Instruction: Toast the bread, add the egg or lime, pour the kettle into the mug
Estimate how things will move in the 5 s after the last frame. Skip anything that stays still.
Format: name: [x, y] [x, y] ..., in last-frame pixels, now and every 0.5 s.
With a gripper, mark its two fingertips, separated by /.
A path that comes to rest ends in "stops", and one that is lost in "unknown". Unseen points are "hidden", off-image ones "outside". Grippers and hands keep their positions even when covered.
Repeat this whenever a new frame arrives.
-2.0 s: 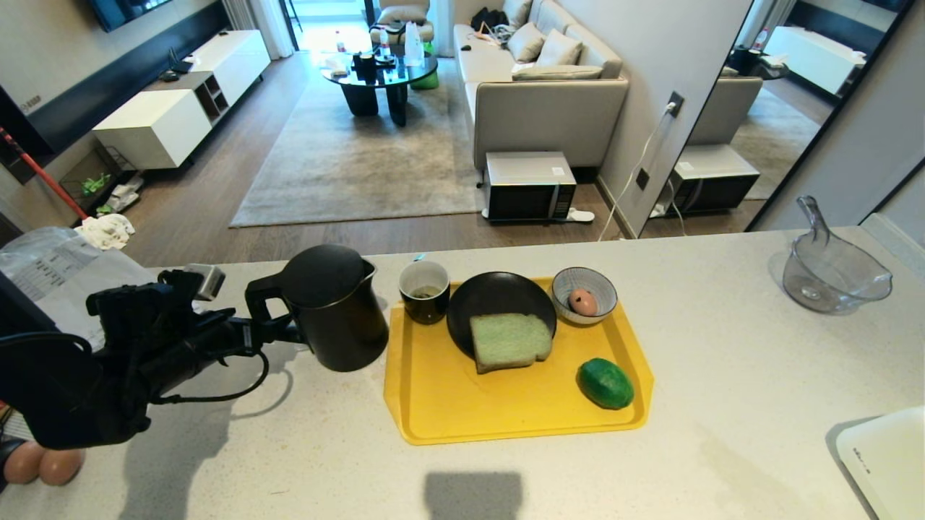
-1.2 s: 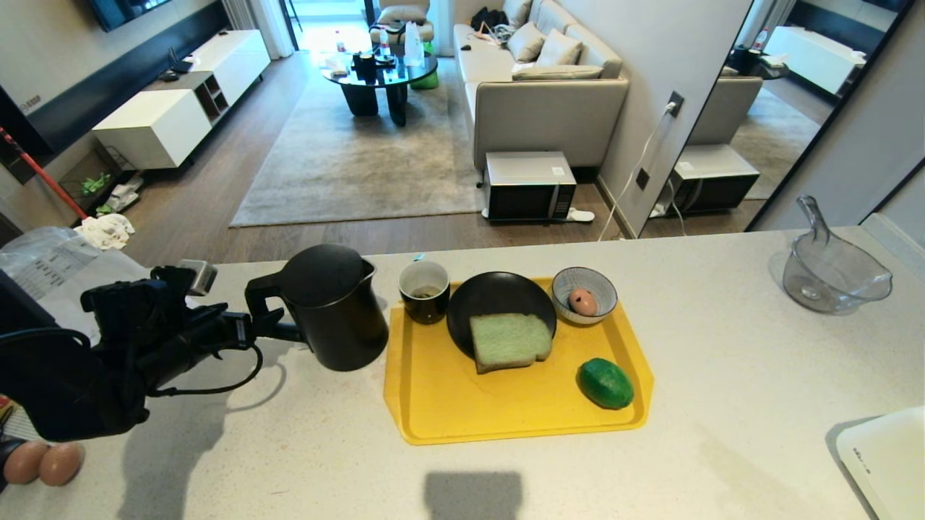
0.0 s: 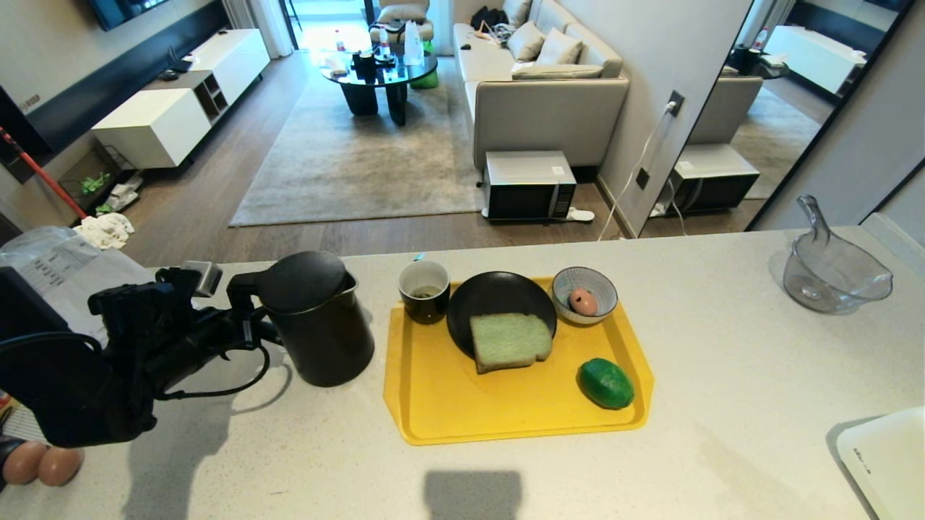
black electric kettle: [311, 315] [303, 300] [285, 264] [267, 218] [247, 183] [245, 174] [252, 169] [288, 174] [320, 177] [340, 188] [344, 197]
robot's left gripper: [255, 305]/[265, 306] [243, 281]/[254, 282] [223, 252]/[235, 253] [196, 202]/[209, 202] [166, 165]/[180, 165] [167, 153]/[182, 155] [176, 136]/[190, 139] [220, 131]/[234, 135] [256, 135]/[269, 140] [283, 140]/[295, 146] [296, 147]/[307, 155]

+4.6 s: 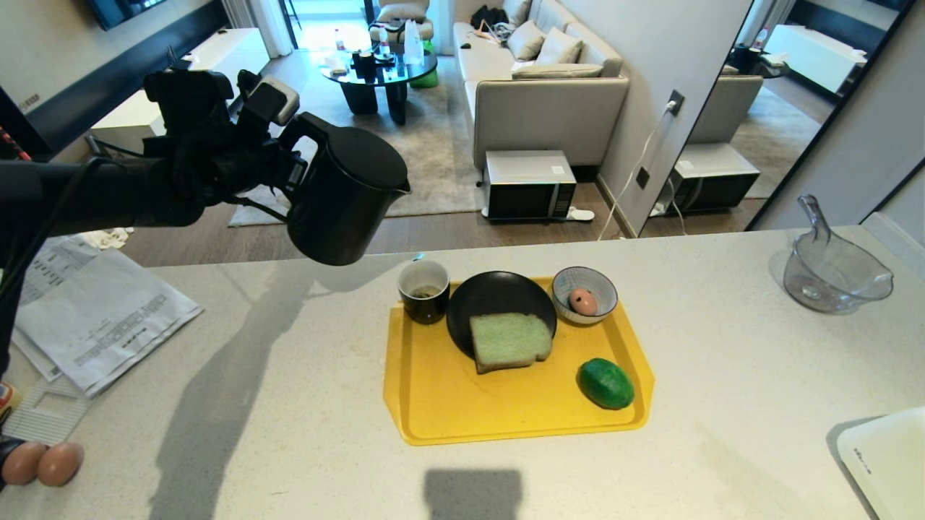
black electric kettle: [344, 191] [344, 199] [344, 206] [344, 214] [349, 217] [354, 219] [356, 221] [353, 222] [352, 225] [356, 229] [360, 232]
robot's left gripper: [286, 141]/[298, 147] [299, 149]/[310, 156] [302, 149]/[312, 158] [303, 148]/[311, 158] [305, 147]/[313, 157] [318, 150]/[326, 160] [325, 149]/[332, 160] [325, 149]/[332, 160] [327, 151]/[333, 162] [330, 155]/[336, 166] [342, 163]/[347, 174]

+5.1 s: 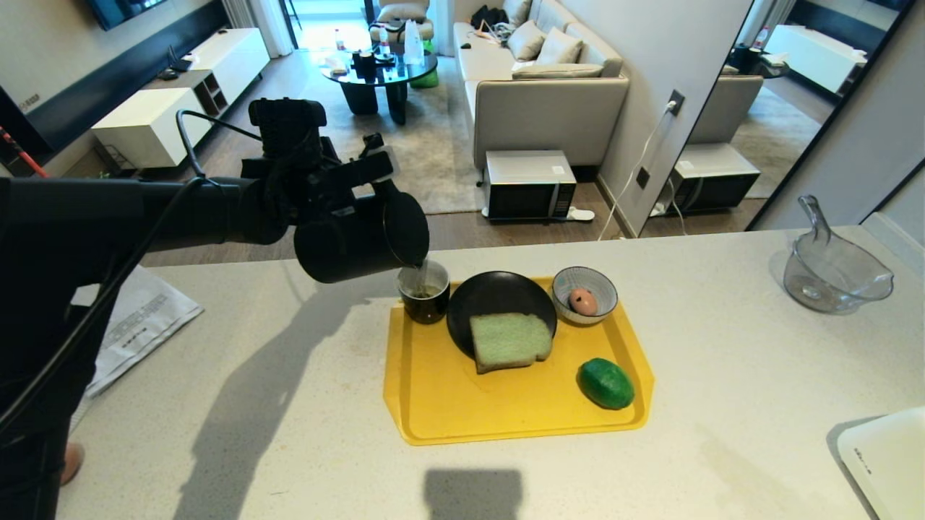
black electric kettle: [361, 233] [357, 231] [353, 228] [353, 224] [352, 223] [352, 218] [356, 209] [365, 199] [370, 182] [360, 134] [333, 80]
robot's left gripper: [342, 161]/[347, 172] [342, 159]/[346, 171] [337, 151]/[341, 163] [334, 150]/[339, 161] [333, 148]/[338, 160] [333, 145]/[338, 157] [330, 134]/[336, 146] [338, 123]/[345, 135] [336, 109]/[344, 121] [298, 72]/[311, 83] [227, 23]/[245, 30]

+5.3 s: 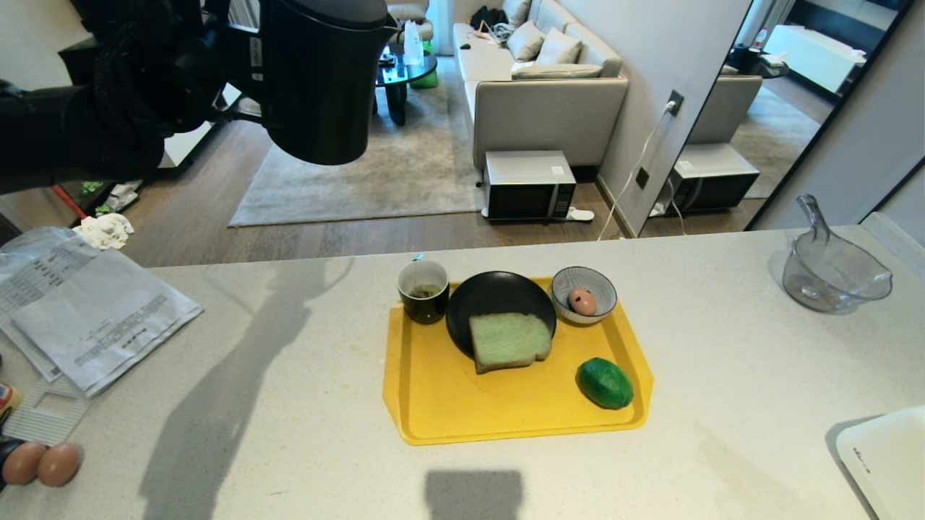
black electric kettle: [317, 66] [261, 104] [243, 139] [247, 166] [258, 190] [269, 215] [284, 235] [300, 254] [311, 280] stops
robot's left gripper: [211, 26]/[229, 30] [173, 78]/[190, 79] [152, 116]/[168, 114] [167, 172]/[180, 169] [186, 204]/[198, 200] [207, 228]/[218, 224] [231, 250]/[242, 246] [239, 262]/[250, 258] [247, 278]/[258, 275] stops

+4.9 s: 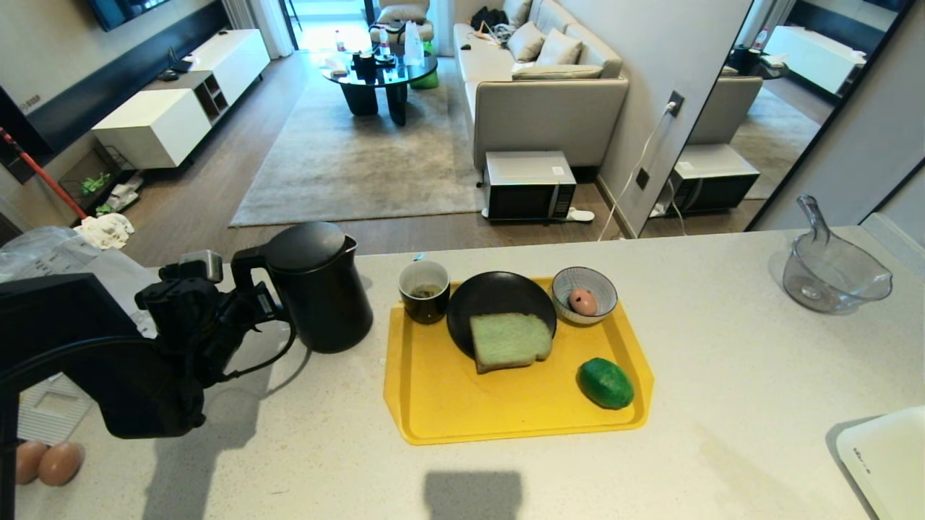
robot's left gripper: [250, 283]/[261, 280] [238, 286]/[273, 279] [232, 306]/[283, 296] [216, 311]/[277, 299] [193, 276]/[231, 269] [163, 221]/[165, 220] [146, 142]/[147, 141] [208, 185]/[209, 183] [260, 206]/[261, 204] [297, 235]/[297, 234] [317, 253]/[317, 252]

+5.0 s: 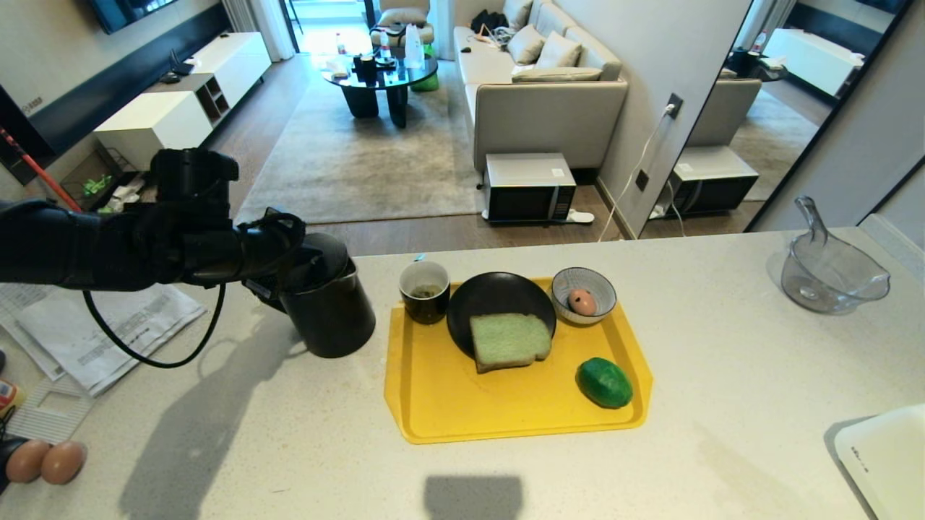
robot's left gripper: [317, 253]/[317, 252] [329, 262]/[330, 261] [315, 237]/[315, 236] [252, 209]/[253, 208] [45, 136]/[47, 135] outside outside outside outside outside outside

